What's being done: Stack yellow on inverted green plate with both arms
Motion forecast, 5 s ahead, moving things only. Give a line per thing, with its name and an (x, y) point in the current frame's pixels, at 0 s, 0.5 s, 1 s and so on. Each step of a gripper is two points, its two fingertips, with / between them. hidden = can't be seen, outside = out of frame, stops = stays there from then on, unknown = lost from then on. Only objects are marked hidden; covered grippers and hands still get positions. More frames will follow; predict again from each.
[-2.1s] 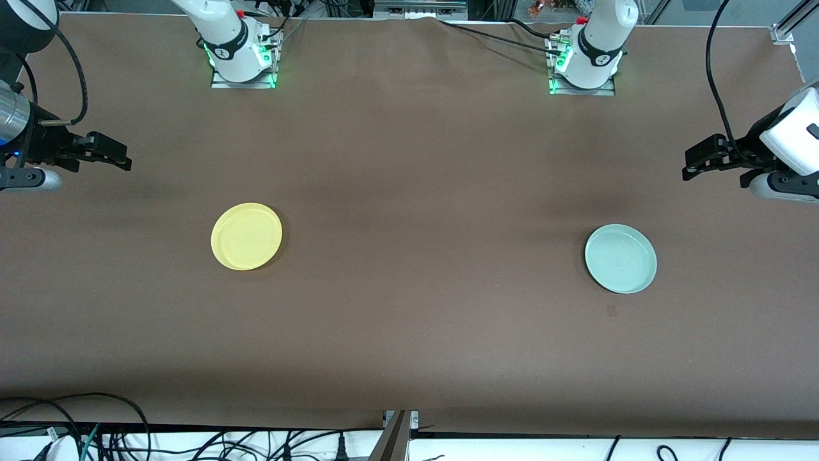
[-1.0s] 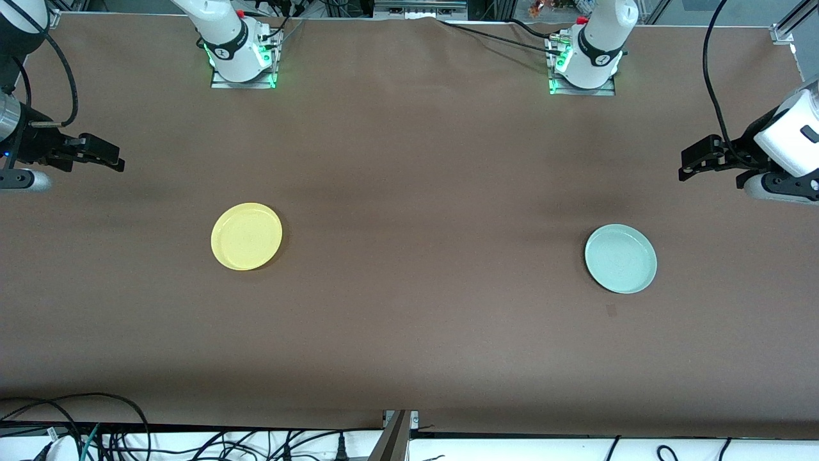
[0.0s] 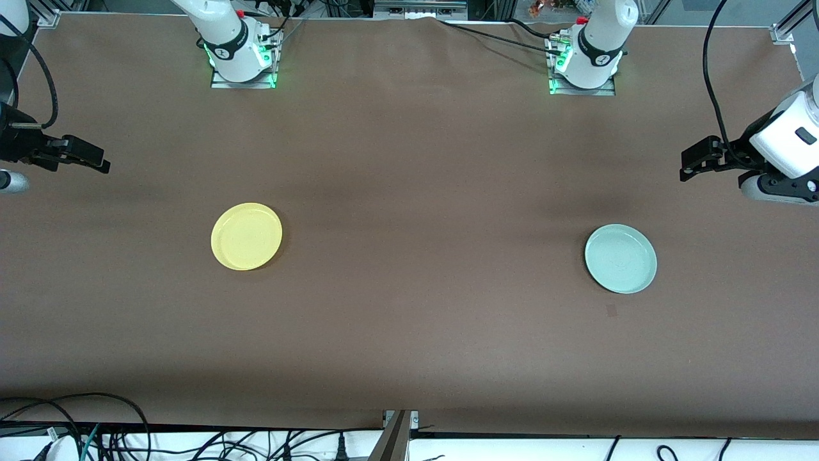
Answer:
robot's left gripper: (683, 176)/(737, 182) (682, 176)/(735, 182) (676, 185)/(725, 188) (661, 211)/(706, 212) (650, 239)/(689, 239) (645, 250)/(680, 248) (646, 251)/(678, 249) (647, 255)/(674, 253) (650, 255)/(666, 254) (648, 255)/(664, 254) (652, 255)/(657, 255)

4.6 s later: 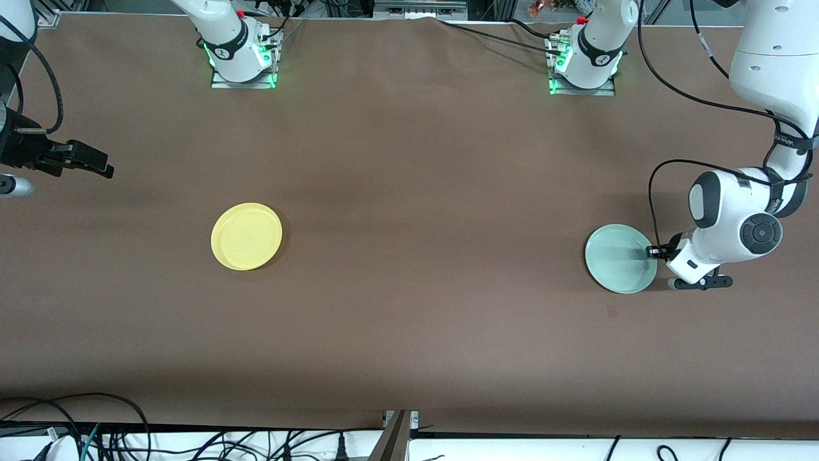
pale green plate: (621, 259) (623, 259) (611, 262) (599, 266) (573, 269) (532, 272) (510, 275) (493, 263) (480, 253) (470, 244) (456, 234)
robot's left gripper: (648, 255)/(664, 254) (652, 255)/(656, 255) (652, 256)/(653, 256) (636, 264)/(637, 264) (618, 269)/(619, 269) (563, 261)/(564, 261) (533, 270)/(534, 270) (511, 255)/(511, 255) (486, 235)/(486, 234) (470, 222)/(470, 221) (460, 214)/(462, 211)

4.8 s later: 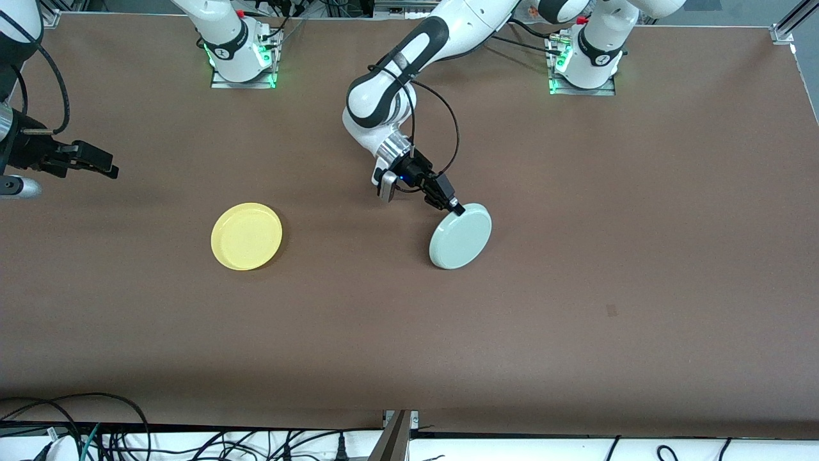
pale green plate: (461, 236) (446, 231) (432, 227) (418, 223) stops
yellow plate: (247, 236) (247, 236) (247, 236) (247, 236) (247, 236) (247, 236) (247, 236) (247, 236) (245, 236) (247, 237) (265, 226)
robot's left gripper: (463, 215)/(464, 213) (449, 206)/(454, 200) (374, 199)/(398, 194) (348, 217)/(382, 217) (356, 240)/(394, 237) (396, 238)/(438, 230) (502, 227)/(549, 227) (634, 185)/(686, 194) (674, 158)/(725, 166) (697, 157)/(749, 162) (704, 164)/(758, 169)
robot's right gripper: (68, 173)/(114, 174) (68, 173)/(114, 174) (67, 173)/(114, 174) (67, 173)/(113, 174) (66, 172)/(113, 173) (73, 175)/(118, 177) (127, 206)/(165, 208) (178, 221)/(207, 226) (202, 229)/(218, 232) (213, 232)/(213, 233) (227, 225)/(228, 225)

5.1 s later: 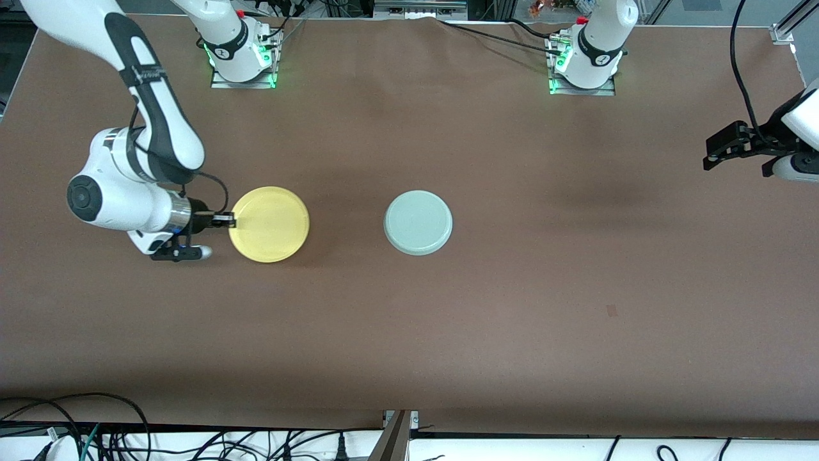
yellow plate: (269, 224) (364, 212) (409, 211) (416, 212) stops
robot's left gripper: (707, 165)/(761, 171) (715, 175)/(770, 180) (720, 181)/(777, 186) (718, 182)/(775, 187) (717, 182)/(775, 187) (714, 185)/(770, 190) stops
robot's right gripper: (234, 223)/(235, 223) (331, 209)/(332, 209) (381, 210)/(381, 210) (380, 213)/(381, 213) (381, 214)/(381, 214) (377, 214)/(386, 214) (361, 220)/(392, 219) (288, 221)/(324, 222) (152, 189)/(196, 188) (126, 184)/(176, 184) (89, 192)/(139, 194)

